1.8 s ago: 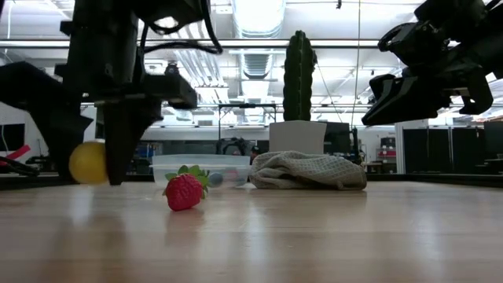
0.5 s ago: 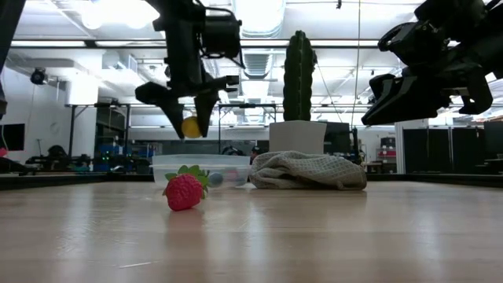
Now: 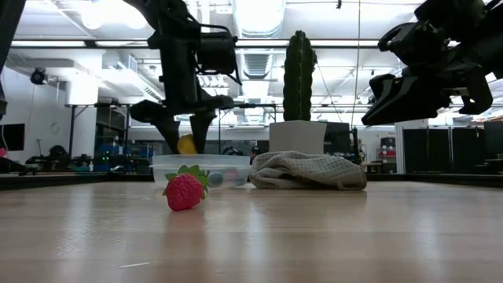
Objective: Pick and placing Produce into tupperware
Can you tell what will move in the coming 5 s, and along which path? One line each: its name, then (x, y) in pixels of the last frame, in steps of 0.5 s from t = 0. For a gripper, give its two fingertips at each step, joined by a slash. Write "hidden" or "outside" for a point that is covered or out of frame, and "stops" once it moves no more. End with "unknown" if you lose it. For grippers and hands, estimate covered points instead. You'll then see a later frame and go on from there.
yellow lemon: (188, 145) (183, 173) stops
robot's left gripper: (182, 154)/(199, 152) (175, 160)/(196, 158) (194, 146)/(215, 141) (227, 97)/(250, 84) (200, 103)/(236, 85) (171, 125)/(216, 120) (164, 149)/(211, 148) (160, 167)/(208, 168) (152, 186)/(200, 189) (147, 202)/(195, 205) (157, 206)/(197, 207)

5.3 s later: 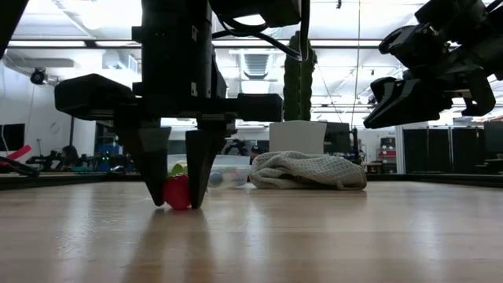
red strawberry: (178, 189) (182, 152) (186, 115) (193, 130) (196, 155) (197, 170) (198, 175) (198, 176) (198, 176) hidden hidden
robot's left gripper: (167, 206)/(190, 208) (157, 169)/(178, 170) (178, 124)/(192, 125) (196, 133)/(206, 135) (194, 159)/(203, 162) (190, 169)/(200, 172) (194, 163)/(207, 167) (227, 118)/(235, 121) (219, 126)/(215, 135) (217, 151)/(213, 162) (212, 165)/(208, 177)

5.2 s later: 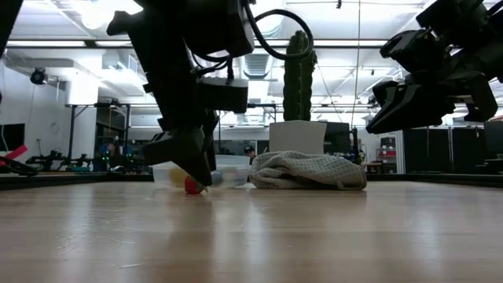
red strawberry: (196, 182) (196, 182) (196, 182) (199, 177) (220, 156) (221, 143) (209, 152) (203, 167) (202, 174) stops
robot's left gripper: (214, 167)/(211, 179) (212, 170)/(210, 180) (212, 178)/(212, 178) (221, 171)/(221, 171) (249, 141)/(249, 141) (240, 132)/(240, 132) (224, 149)/(224, 149) (212, 162)/(212, 162) (214, 160)/(215, 165) (286, 12)/(286, 2) outside
robot's right gripper: (372, 131)/(369, 130) (372, 131)/(369, 130) (372, 131)/(369, 130) (372, 131)/(369, 130) (372, 131)/(369, 130) (372, 131)/(369, 131) (373, 131)/(369, 131) (373, 133)/(370, 132) (374, 133)/(370, 132) (355, 95)/(353, 96) outside

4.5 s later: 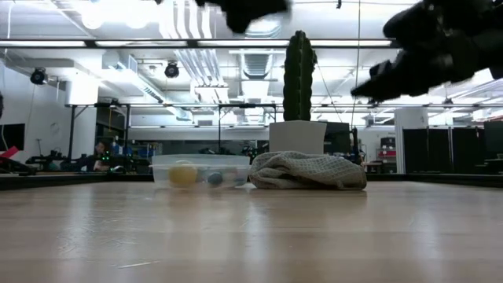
robot's left gripper: (286, 12)/(286, 2) outside outside outside (101, 5)/(101, 5) (112, 29)/(112, 29) (127, 58)/(127, 58) (127, 76)/(127, 76) stops
robot's right gripper: (355, 95)/(353, 96) outside outside outside (389, 18)/(389, 18) (389, 19)/(389, 19) (388, 20)/(388, 20) (390, 39)/(390, 39) (386, 46)/(386, 46) (390, 65)/(390, 65) (391, 77)/(391, 77)

